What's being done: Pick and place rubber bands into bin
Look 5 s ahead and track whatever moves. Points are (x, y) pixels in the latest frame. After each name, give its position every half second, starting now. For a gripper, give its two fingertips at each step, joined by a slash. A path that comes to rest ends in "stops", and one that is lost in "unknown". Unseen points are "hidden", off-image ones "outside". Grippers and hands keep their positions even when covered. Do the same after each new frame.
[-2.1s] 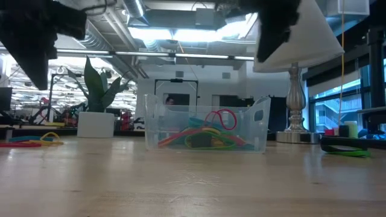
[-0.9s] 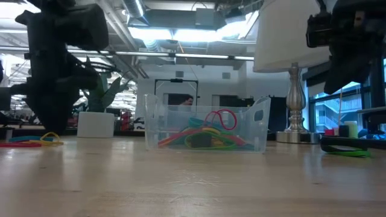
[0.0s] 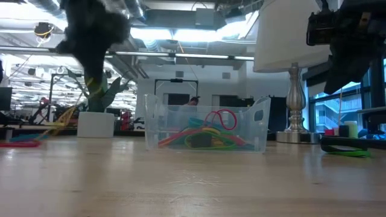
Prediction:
yellow rubber band: (68, 115) (104, 69) (173, 61) (174, 109) (175, 128) stops
black rubber band: (343, 144) (343, 144) (343, 144) (343, 144) (343, 144) (343, 144) (343, 144) (343, 144) (343, 144) (343, 145) (317, 72)
robot's left gripper: (99, 84)/(99, 84) (142, 26)/(142, 26) (188, 29)/(189, 29) (192, 109)/(192, 109) (190, 120)/(196, 117) (183, 92)/(189, 87) (154, 65)/(154, 65) (97, 84)/(97, 84) (77, 91)/(77, 91) (70, 91)/(70, 91) (58, 92)/(58, 92)
robot's right gripper: (326, 91)/(326, 93) (322, 91)/(322, 93) (321, 90)/(321, 92) (320, 90)/(320, 91) (320, 90)/(320, 91) (319, 92)/(319, 93) (326, 107)/(326, 108) (335, 106)/(335, 106) (344, 129)/(344, 129) (348, 153)/(349, 152) (323, 83)/(323, 83)

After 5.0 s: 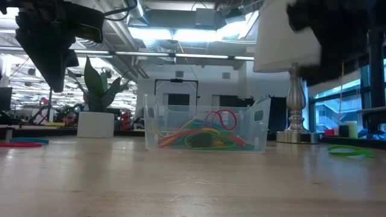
black rubber band: (317, 72) (228, 35) (225, 102) (226, 128) stops
green rubber band: hidden hidden hidden hidden hidden hidden hidden hidden hidden (7, 69) (112, 60)
robot's left gripper: (58, 92)/(58, 92) (53, 92)/(53, 92) (41, 79)/(41, 79) (33, 75)/(33, 75) (39, 76)/(39, 76) (40, 54)/(40, 54) (12, 96)/(12, 96) outside outside outside (128, 48)/(128, 48)
robot's right gripper: (323, 83)/(323, 83) (231, 43)/(231, 43) (227, 111)/(227, 111) (226, 117)/(229, 117) (217, 66)/(220, 71) (286, 48)/(286, 50) (315, 80)/(315, 81) (316, 84)/(316, 84) (315, 83)/(315, 84) (312, 81)/(313, 82) (310, 81)/(310, 81)

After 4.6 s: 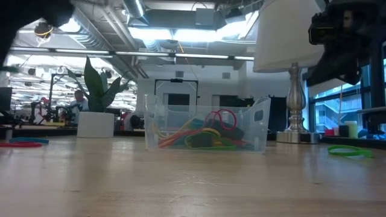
green rubber band: (7, 69) (138, 58) (207, 105) (200, 116) (197, 125) stops
robot's left gripper: outside (153, 47)/(153, 47) (215, 103)/(215, 103) (212, 110)/(213, 109) (196, 88)/(197, 86) (145, 66)/(145, 66) (105, 83)/(105, 83) (95, 84)/(95, 84) stops
robot's right gripper: (310, 81)/(311, 82) (310, 81)/(310, 82) (310, 81)/(310, 82) (310, 81)/(310, 82) (310, 81)/(310, 81) (254, 45)/(255, 46) (200, 77)/(200, 78) (183, 110)/(186, 111) (182, 133)/(193, 135) (196, 139)/(200, 138) (200, 139)/(200, 139)

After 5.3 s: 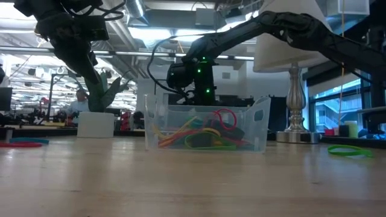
pink rubber band: hidden hidden hidden hidden hidden hidden hidden hidden hidden (188, 125) (192, 92)
robot's left gripper: (97, 83)/(97, 83) (97, 84)/(97, 84) (98, 85)/(98, 85) (99, 86)/(99, 86) (103, 87)/(103, 87) (105, 86)/(105, 86) stops
robot's right gripper: (210, 134)/(209, 134) (204, 136)/(204, 136) (191, 113)/(193, 114) (180, 116)/(180, 116) (203, 108)/(203, 108) (214, 114)/(215, 114) (208, 126)/(218, 128) (192, 132)/(204, 131) (187, 147)/(196, 146) (187, 119)/(187, 119) (192, 73)/(192, 73)

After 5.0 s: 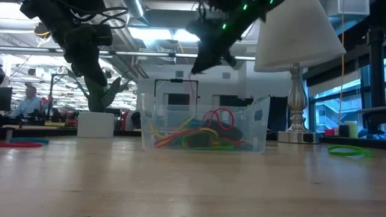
pink rubber band: (192, 92) (207, 83) (210, 101) (207, 122) stops
robot's left gripper: (106, 86)/(106, 86) (106, 86)/(106, 85) (106, 86)/(106, 85) (105, 86)/(106, 86) (103, 87)/(103, 87) (87, 94)/(87, 94) (40, 125)/(41, 126) (40, 130)/(41, 133) (29, 147)/(29, 147) (88, 82)/(88, 82) (54, 99)/(55, 100)
robot's right gripper: (192, 73)/(192, 73) (206, 61)/(206, 61) (208, 90)/(208, 90) (208, 96)/(212, 99) (244, 55)/(245, 59) (311, 76)/(311, 78) (311, 82)/(311, 83) (310, 82)/(310, 83) (310, 82)/(310, 83) (310, 82)/(310, 83) (308, 79)/(309, 80)

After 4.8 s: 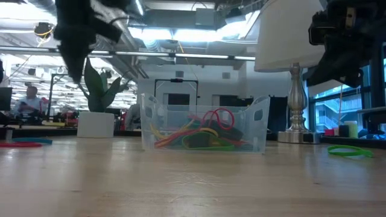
blue rubber band: (32, 140) (32, 140) (31, 140) (38, 133) (80, 104) (123, 75) (151, 69) (159, 96) (167, 123) (168, 133) (168, 134)
robot's left gripper: (78, 84)/(78, 84) (20, 124)/(22, 127) (33, 130)/(36, 133) (21, 145)/(23, 147) (44, 128)/(44, 128) (92, 94)/(92, 94) (175, 43)/(175, 43) (170, 110)/(170, 110) (173, 118)/(174, 119) (165, 85)/(166, 86) (138, 53)/(138, 53)
robot's right gripper: (310, 82)/(310, 83) (307, 77)/(307, 78) (306, 76)/(306, 77) (304, 73)/(304, 74) stops

